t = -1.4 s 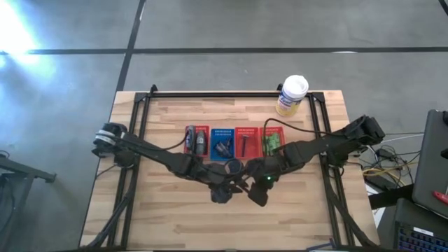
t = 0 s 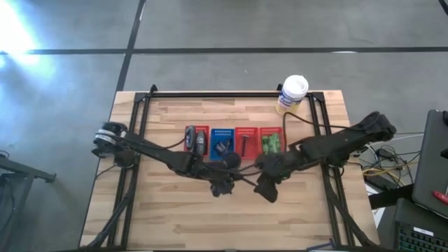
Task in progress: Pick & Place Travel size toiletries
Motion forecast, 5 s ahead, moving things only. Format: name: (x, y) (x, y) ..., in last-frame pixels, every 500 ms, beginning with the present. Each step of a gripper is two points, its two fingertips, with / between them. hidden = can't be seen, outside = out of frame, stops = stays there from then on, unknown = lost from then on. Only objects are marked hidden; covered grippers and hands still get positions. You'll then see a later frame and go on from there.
robot's left gripper: (244, 177)/(243, 179) (236, 151)/(238, 152) (243, 145)/(245, 145) (243, 145)/(246, 145) (245, 155)/(250, 159) (216, 163)/(213, 171) (180, 175)/(177, 181) (170, 166)/(164, 171) (170, 156)/(166, 162) stops
robot's right gripper: (254, 192)/(257, 184) (275, 158)/(285, 149) (272, 157)/(283, 149) (272, 160)/(282, 152) (274, 165)/(285, 155) (250, 181)/(254, 171) (242, 180)/(243, 173) (241, 160)/(239, 154) (273, 150)/(268, 141) (281, 144)/(279, 135) (275, 149)/(276, 139)

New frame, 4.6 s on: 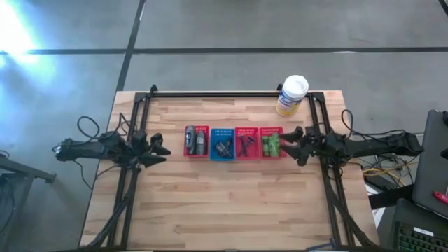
robot's right gripper: (279, 145)/(278, 136) (275, 150)/(276, 139) (276, 149)/(276, 140) (291, 158)/(287, 143) (287, 155)/(284, 143) stops

